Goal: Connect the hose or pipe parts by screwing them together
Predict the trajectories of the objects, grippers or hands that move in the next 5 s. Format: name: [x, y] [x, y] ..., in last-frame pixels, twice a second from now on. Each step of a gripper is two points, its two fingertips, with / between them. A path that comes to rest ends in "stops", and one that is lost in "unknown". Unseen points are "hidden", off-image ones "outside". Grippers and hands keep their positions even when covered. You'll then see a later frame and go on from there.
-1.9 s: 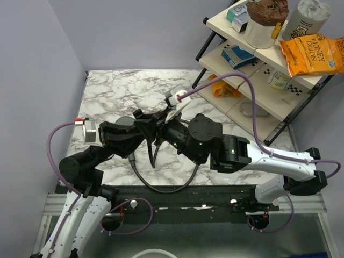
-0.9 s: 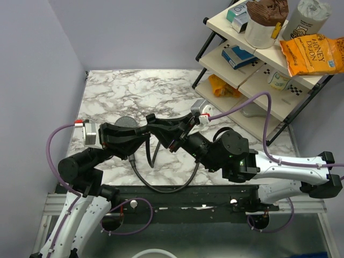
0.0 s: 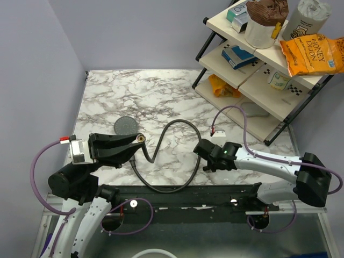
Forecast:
black T-shaped valve fitting: [209, 168] [205, 173] [206, 176] [207, 176] [207, 176] [198, 161] [177, 129] [166, 113] [176, 123] [177, 128] [177, 133]
robot's left gripper: [141, 135]/[143, 140] [139, 138]/[141, 143] [137, 140]/[139, 144] [134, 142]/[136, 147] [132, 145]/[134, 150] [132, 150]/[133, 154] [147, 131]/[149, 135] [153, 130]/[154, 134] [144, 141]/[146, 146] [140, 143]/[142, 148] [143, 151]/[144, 156]
robot's right gripper: [212, 163]/[215, 163] [203, 167]/[211, 167] [204, 170]/[212, 168] [207, 172]/[214, 168] [208, 175]/[212, 173] [184, 135]/[189, 134] [186, 98]/[189, 94] [163, 107]/[165, 101] [176, 115]/[177, 109] [176, 122]/[178, 116] [177, 125]/[178, 119]

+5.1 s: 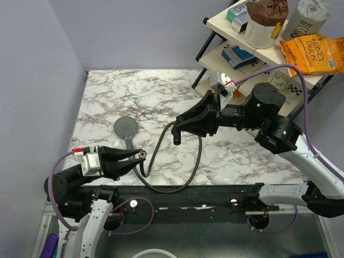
black T-shaped valve fitting: [177, 133] [158, 141] [148, 145] [141, 146] [141, 147] [141, 147] [142, 148] [142, 145] [141, 142] [140, 136] [139, 129]
robot's left gripper: [143, 152]/[145, 156] [143, 142]/[144, 147] [140, 140]/[142, 144] [140, 141]/[141, 146] [140, 145]/[142, 149] [141, 145]/[142, 149] [141, 144]/[143, 149] [141, 142]/[143, 147] [141, 140]/[142, 144] [138, 133]/[139, 136] [138, 130]/[139, 134]
robot's right gripper: [176, 125]/[177, 118] [151, 132]/[150, 125] [143, 147]/[141, 138] [137, 141]/[135, 133] [136, 143]/[135, 135] [137, 145]/[136, 137] [138, 144]/[137, 136] [138, 140]/[137, 133] [139, 134]/[139, 128] [138, 129]/[140, 122] [137, 124]/[140, 118]

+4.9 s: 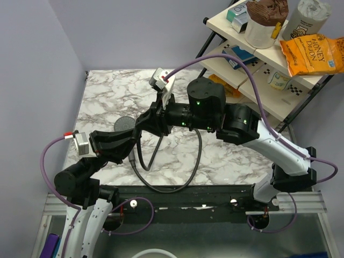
black T-shaped valve fitting: [138, 128] [141, 132] [142, 131] [148, 131] [155, 146] [157, 159] [151, 159] [146, 156] [145, 156] [147, 156] [148, 153]
robot's left gripper: [137, 130]/[139, 133] [139, 134]/[141, 138] [141, 133]/[142, 137] [141, 131]/[143, 134] [141, 137]/[142, 141] [137, 147]/[138, 152] [136, 151]/[137, 156] [137, 152]/[138, 157] [137, 152]/[138, 157] [138, 151]/[139, 156] [139, 150]/[140, 155]
robot's right gripper: [137, 124]/[140, 118] [140, 127]/[143, 121] [141, 125]/[145, 121] [149, 122]/[154, 120] [159, 124]/[162, 119] [156, 157]/[153, 148] [150, 155]/[147, 146] [144, 154]/[140, 146] [143, 155]/[139, 147] [144, 153]/[140, 145] [144, 147]/[141, 139]

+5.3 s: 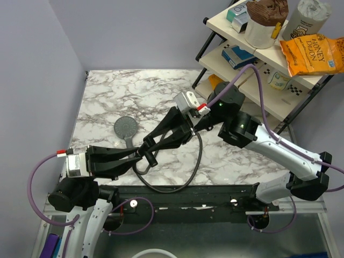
black T-shaped valve fitting: [148, 151] [146, 148] [144, 146] [143, 146] [143, 147] [142, 146] [143, 145] [141, 142] [138, 134] [135, 125] [137, 122]
robot's left gripper: [139, 150]/[140, 155] [138, 148]/[139, 153] [135, 142]/[137, 147] [134, 144]/[136, 148] [135, 144]/[137, 149] [136, 144]/[137, 148] [138, 144]/[139, 148] [138, 141]/[139, 145] [135, 133]/[137, 137] [137, 132]/[138, 136] [136, 129]/[137, 132]
robot's right gripper: [146, 149]/[143, 141] [142, 147]/[139, 139] [146, 142]/[144, 134] [144, 144]/[142, 136] [144, 144]/[142, 136] [140, 144]/[137, 136] [141, 143]/[139, 136] [139, 138]/[138, 132] [129, 127]/[131, 122] [130, 125]/[134, 120] [132, 119]/[139, 116]

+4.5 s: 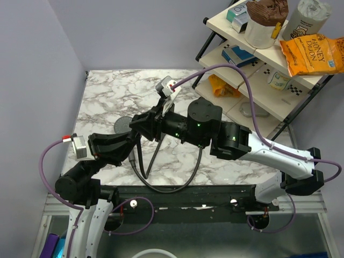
dark flexible shower hose: [165, 159] [167, 164] stops
black T-shaped valve fitting: [135, 125] [137, 122] [156, 122] [197, 138] [219, 151] [220, 155] [221, 157] stops
robot's left gripper: [137, 132]/[138, 136] [136, 129]/[137, 132] [138, 131]/[139, 133] [170, 139]/[170, 140] [192, 153]/[194, 156] [196, 153]/[201, 156] [193, 153]/[198, 156] [195, 153]/[199, 155] [195, 154]/[201, 157] stops
robot's right gripper: [130, 125]/[134, 120] [132, 119]/[139, 116] [139, 118]/[146, 116] [213, 135]/[218, 135] [223, 148]/[228, 149] [224, 154]/[229, 155] [222, 151]/[228, 153] [220, 153]/[227, 155] stops

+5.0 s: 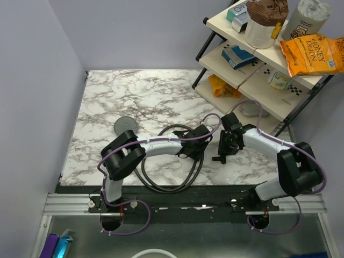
dark flexible shower hose: [169, 163] [169, 163] [170, 163] [165, 162] [159, 161] stops
robot's left gripper: [195, 156]/[200, 159] [200, 157]/[200, 157] [199, 162]/[199, 162] [188, 152]/[188, 152] [183, 171]/[183, 171] [187, 167]/[187, 173] [190, 163]/[190, 171] [189, 163]/[190, 171] [187, 161]/[191, 172] [187, 163]/[191, 170] [187, 166]/[190, 172]

